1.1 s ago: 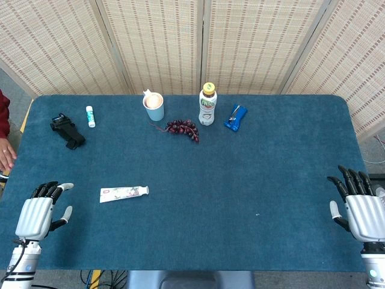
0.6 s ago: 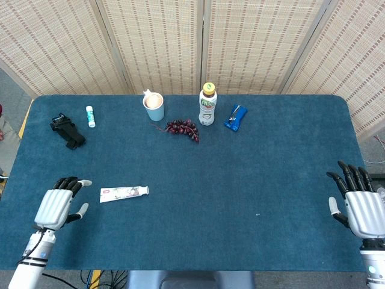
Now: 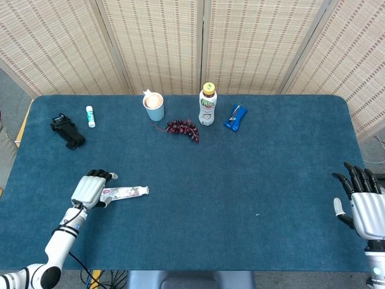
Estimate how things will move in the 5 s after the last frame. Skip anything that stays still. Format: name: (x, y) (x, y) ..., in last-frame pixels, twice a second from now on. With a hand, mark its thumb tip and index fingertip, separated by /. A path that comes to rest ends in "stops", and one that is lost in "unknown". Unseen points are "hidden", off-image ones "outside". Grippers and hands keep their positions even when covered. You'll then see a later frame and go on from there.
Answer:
white toothpaste tube: (123, 193) (124, 194) (126, 197) (126, 198) (124, 196) (128, 191) (142, 185) (152, 182) stops
left robot hand: (111, 198)/(117, 177) (122, 201)/(124, 183) (128, 206)/(130, 190) (129, 205)/(132, 191) (125, 202)/(128, 191) (129, 195)/(132, 185) (143, 189)/(146, 178) (154, 186)/(157, 174) (159, 184)/(162, 173) stops
right robot hand: (336, 199)/(333, 174) (338, 200)/(334, 175) (339, 201)/(335, 176) (341, 203)/(336, 178) (336, 202)/(331, 176) (302, 197)/(291, 174) (246, 194)/(230, 175) (210, 194)/(192, 178) (195, 192)/(178, 177) (196, 191)/(179, 176) (198, 189)/(181, 175)

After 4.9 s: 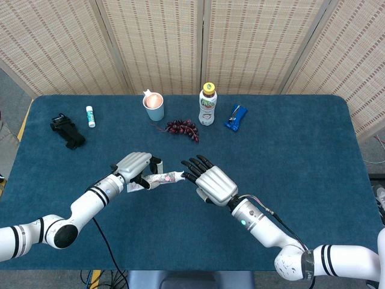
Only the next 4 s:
white toothpaste tube: (154, 180) (153, 179) (153, 179) (152, 179) (152, 181) (148, 181) stops
left robot hand: (159, 184)/(161, 173) (157, 182)/(159, 172) (157, 182)/(159, 172) (156, 182)/(158, 171) (157, 183)/(159, 172) (153, 183)/(155, 172) (148, 184)/(149, 174) (138, 187)/(149, 173) (127, 179)/(139, 163)
right robot hand: (198, 189)/(181, 175) (199, 189)/(183, 174) (200, 188)/(184, 173) (201, 186)/(186, 172) (199, 186)/(186, 170) (208, 184)/(193, 168) (236, 184)/(221, 166) (260, 186)/(246, 166) (286, 185)/(275, 159)

